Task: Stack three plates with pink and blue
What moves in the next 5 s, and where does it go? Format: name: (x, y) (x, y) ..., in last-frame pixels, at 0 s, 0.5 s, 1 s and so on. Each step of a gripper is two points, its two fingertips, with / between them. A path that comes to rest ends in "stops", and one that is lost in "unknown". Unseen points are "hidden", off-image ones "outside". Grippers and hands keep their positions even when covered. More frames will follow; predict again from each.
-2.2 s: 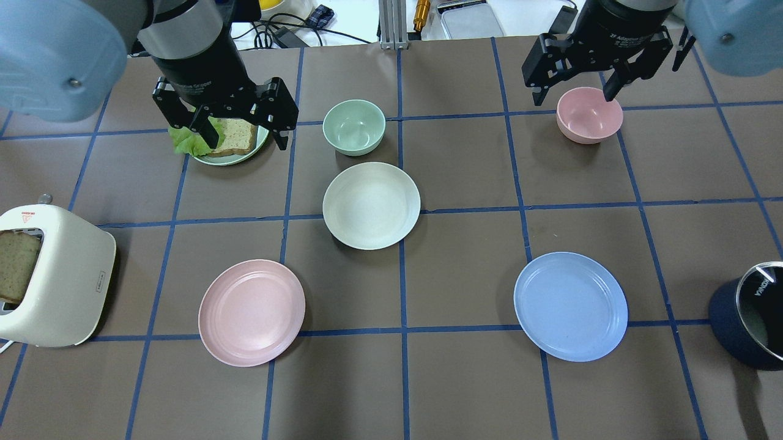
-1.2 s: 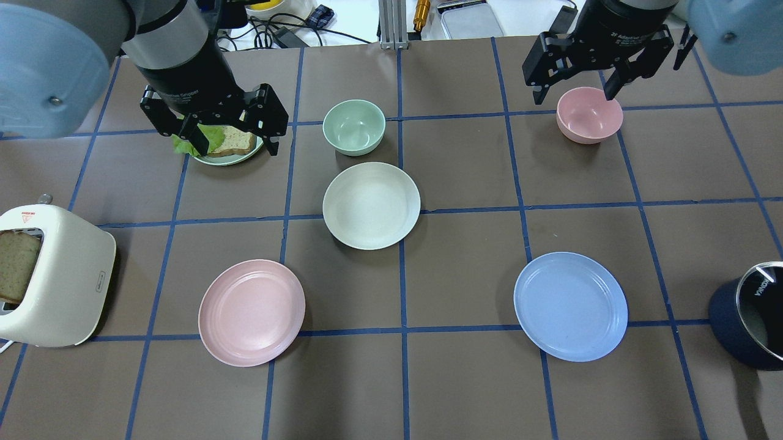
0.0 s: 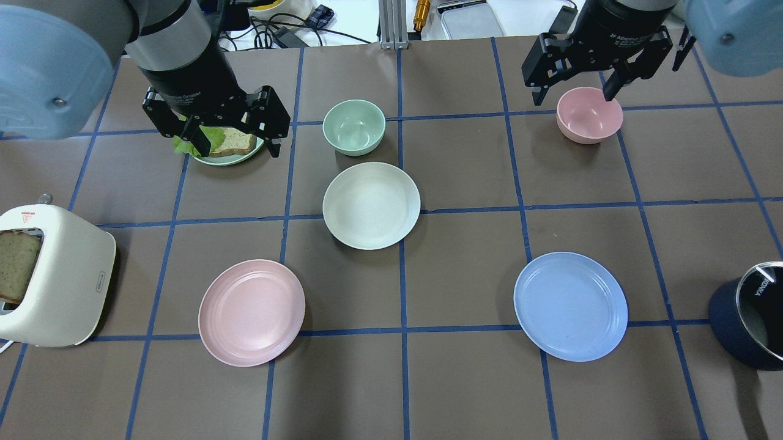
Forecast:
pink plate: (252, 313) (252, 313) (252, 313) (252, 313) (252, 313) (250, 313) (247, 313) (250, 279) (271, 228) (328, 191) (360, 197)
robot's left gripper: (211, 152)/(274, 152) (210, 152)/(274, 152) (211, 154)/(275, 154) (232, 193)/(289, 193) (261, 270)/(308, 269) (274, 310)/(312, 309) (291, 313)/(301, 313) (294, 275)/(297, 275) (310, 213)/(312, 213) (382, 163)/(384, 163) (405, 179)/(407, 179)
robot's right gripper: (538, 99)/(603, 96) (538, 99)/(603, 96) (538, 100)/(603, 97) (539, 106)/(603, 103) (561, 145)/(622, 146) (599, 218)/(656, 220) (599, 275)/(650, 275) (600, 295)/(648, 296) (600, 298)/(631, 299) (608, 301)/(620, 302) (616, 293)/(620, 293)

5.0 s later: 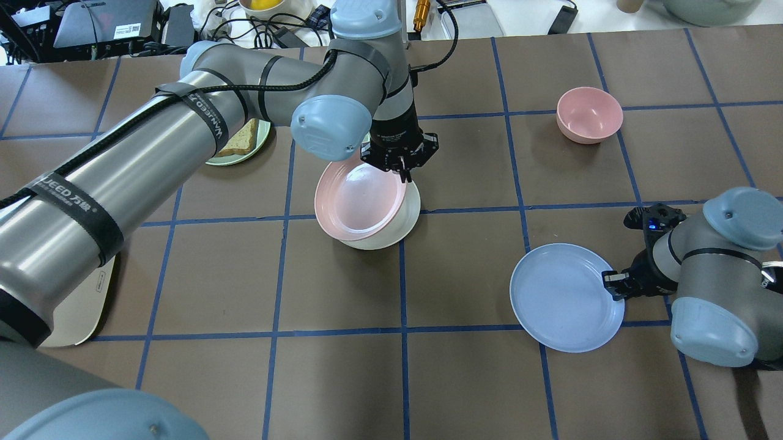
blue plate: (566, 297) (580, 267) (592, 221) (551, 192) (511, 164) (440, 172) (377, 184) (370, 195) (368, 204) stops
robot's left gripper: (405, 178)/(407, 178) (409, 190)/(411, 190) (403, 181)/(417, 179) (384, 160)/(428, 157) (320, 159)/(378, 159) (230, 162)/(293, 154) (219, 155)/(281, 145) (217, 150)/(279, 140) stops
robot's right gripper: (616, 294)/(619, 295) (635, 263)/(637, 264) (652, 217)/(655, 218) (655, 178)/(657, 178) (574, 166)/(576, 167) (468, 174)/(470, 175) (423, 193)/(425, 194) (417, 200)/(419, 201) (422, 181)/(450, 187) (494, 116)/(544, 122) (539, 97)/(601, 101)

